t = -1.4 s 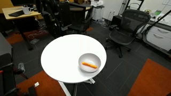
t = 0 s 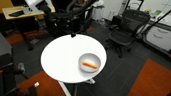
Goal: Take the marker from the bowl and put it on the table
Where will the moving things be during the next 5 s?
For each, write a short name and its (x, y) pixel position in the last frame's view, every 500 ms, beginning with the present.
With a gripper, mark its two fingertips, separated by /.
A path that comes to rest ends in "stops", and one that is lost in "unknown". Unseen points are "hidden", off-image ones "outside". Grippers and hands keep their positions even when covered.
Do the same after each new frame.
orange marker: (90, 65) (90, 65) (90, 65) (90, 65) (90, 65) (90, 65) (90, 65) (90, 65) (90, 65) (91, 64) (92, 59)
gripper: (74, 36)/(64, 26) (85, 42)/(81, 31) (89, 52)/(88, 41) (90, 61)/(91, 50) (90, 65)/(91, 55) (89, 70)/(90, 59) (90, 70)/(90, 60) (92, 70)/(91, 61) (92, 69)/(92, 64) (93, 68)/(93, 66) (97, 61)/(96, 59)

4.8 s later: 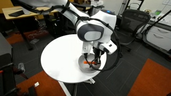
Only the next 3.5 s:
orange marker: (92, 63) (87, 58) (79, 55) (74, 57) (72, 59) (70, 60) stops
gripper: (96, 65)/(96, 63) (95, 56)/(94, 54) (84, 55)/(83, 54) (79, 56)/(78, 55) (75, 56)/(73, 55) (75, 56)/(72, 53) (77, 57)/(70, 51) (76, 54)/(69, 49)

